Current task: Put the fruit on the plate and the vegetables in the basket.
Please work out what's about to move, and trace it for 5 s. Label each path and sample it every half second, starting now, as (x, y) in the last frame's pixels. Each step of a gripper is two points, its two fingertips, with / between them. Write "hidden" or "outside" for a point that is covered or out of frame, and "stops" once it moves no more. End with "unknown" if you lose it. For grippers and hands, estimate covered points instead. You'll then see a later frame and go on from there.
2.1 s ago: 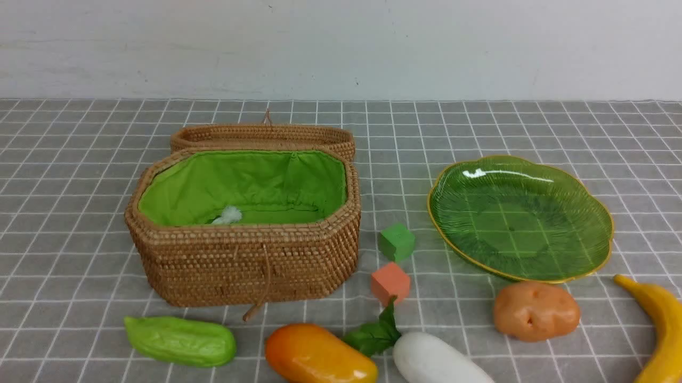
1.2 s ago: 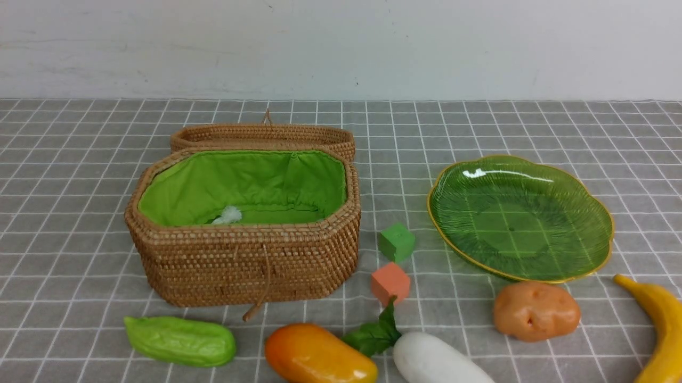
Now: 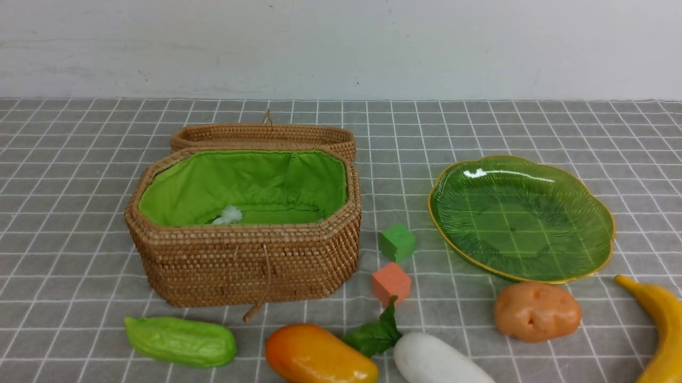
white radish with green leaves: (428, 354) (428, 354) (428, 354) (419, 352) (421, 304) (396, 217) (253, 129) (250, 175) (259, 220) (261, 229) (261, 229)
robot's right gripper: outside outside (604, 370)/(628, 354) outside/(484, 371) outside (429, 253)/(465, 227) (270, 178)/(302, 152) (263, 205)/(301, 175) (430, 189)/(468, 160) (555, 278)/(607, 286) (550, 305)/(601, 318)

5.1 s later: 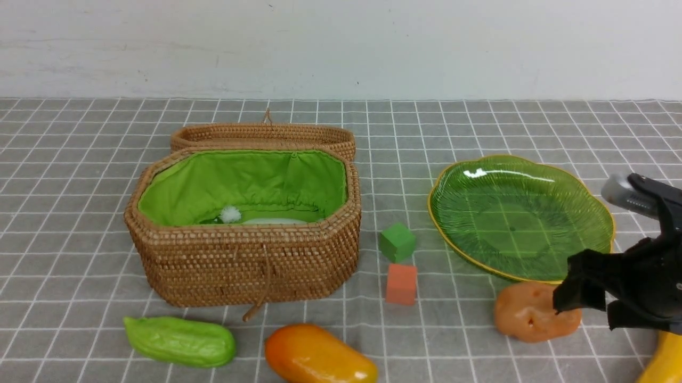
brown potato: (536, 311) (535, 310) (532, 310) (530, 312) (532, 317) (538, 320) (539, 321) (538, 305) (490, 264) (256, 141) (265, 155)
robot's right gripper: (553, 302)/(603, 316) (549, 292)/(591, 314) (535, 304)/(571, 323) (536, 306)/(568, 322) (562, 302)/(563, 302) (553, 292)/(596, 294) (521, 302)/(580, 315) (512, 317)/(560, 327) (476, 253)/(523, 253) (237, 144)/(286, 127) (247, 166)/(294, 156)

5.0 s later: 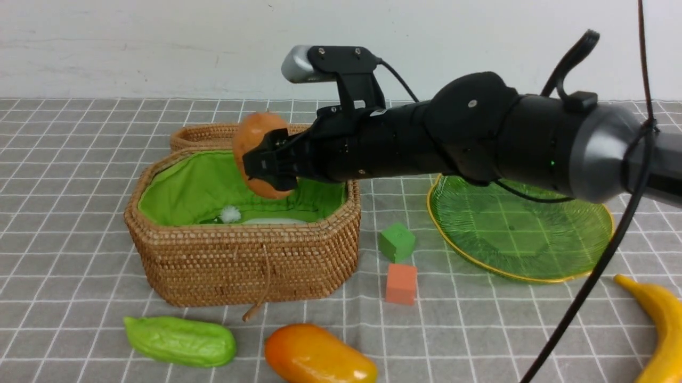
brown potato: (265, 155) (254, 183) (247, 199) stops
yellow banana: (659, 333) (659, 333) (659, 333) (660, 327) (646, 297) (605, 245) (565, 193) (532, 217) stops
robot's right gripper: (247, 166)/(294, 156) (354, 146)/(390, 147) (650, 268)/outside (634, 371)/outside (672, 262)/outside (574, 187)/(599, 192) (562, 212)/(590, 220) (587, 209)/(626, 215) outside outside outside

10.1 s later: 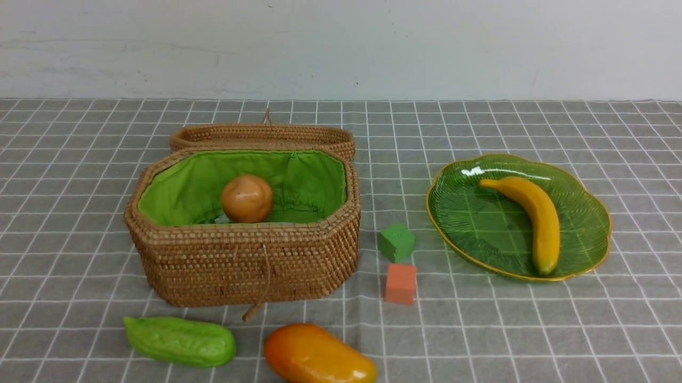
brown potato: (247, 199) (247, 199) (247, 199) (247, 199) (247, 199) (247, 199) (247, 199) (247, 199) (246, 200) (238, 204) (229, 209)
purple eggplant: hidden hidden hidden hidden hidden hidden (152, 379) (227, 180) (262, 199) hidden hidden
robot's left gripper: outside outside outside outside outside outside outside (239, 115)/(249, 147) (274, 169)/(283, 201) (188, 203)/(197, 263) (198, 300)/(197, 358)

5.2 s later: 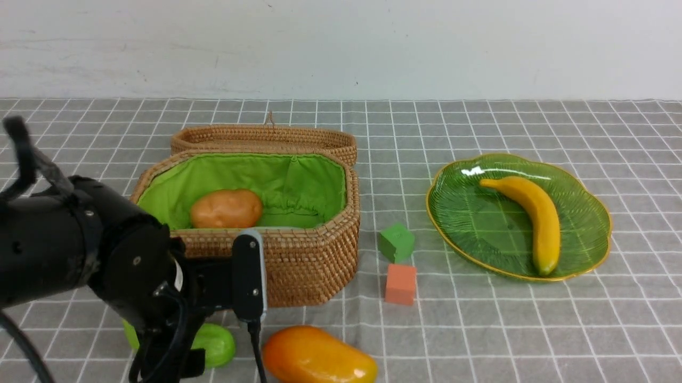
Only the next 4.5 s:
green bitter gourd: (181, 342) (163, 363) (188, 265) (246, 194) (285, 198) stops
robot's left gripper: (198, 311)/(197, 366) (191, 348)/outside (186, 280)/(190, 322) (272, 141)/(289, 177) (255, 163)/(282, 216) outside outside outside outside (286, 378)/outside

